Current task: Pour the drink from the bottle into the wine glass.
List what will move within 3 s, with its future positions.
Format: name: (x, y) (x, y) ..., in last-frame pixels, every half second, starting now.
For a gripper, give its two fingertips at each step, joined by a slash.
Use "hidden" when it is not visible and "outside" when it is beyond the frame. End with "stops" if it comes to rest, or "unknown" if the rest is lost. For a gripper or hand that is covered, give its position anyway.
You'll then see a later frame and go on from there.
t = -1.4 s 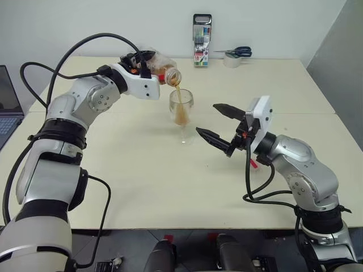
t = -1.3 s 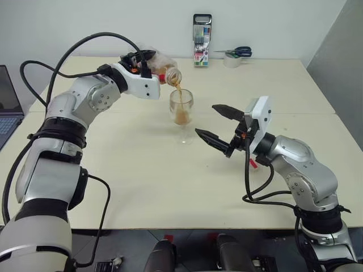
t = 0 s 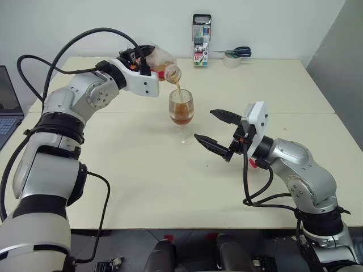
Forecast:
clear plastic drink bottle: (155, 61) (155, 67) (156, 74) (129, 106) (121, 117) stops
left gripper: (155, 47)/(147, 69) (155, 54)/(147, 76) (155, 62)/(144, 81) (137, 106)/(118, 108) (133, 122)/(111, 120) (135, 132)/(111, 127) (135, 141)/(112, 132)
right gripper: (210, 111)/(194, 135) (209, 112)/(194, 135) (209, 111)/(194, 134) (197, 122)/(184, 149) (189, 125)/(177, 153) (190, 130)/(178, 157) (197, 137)/(184, 161)

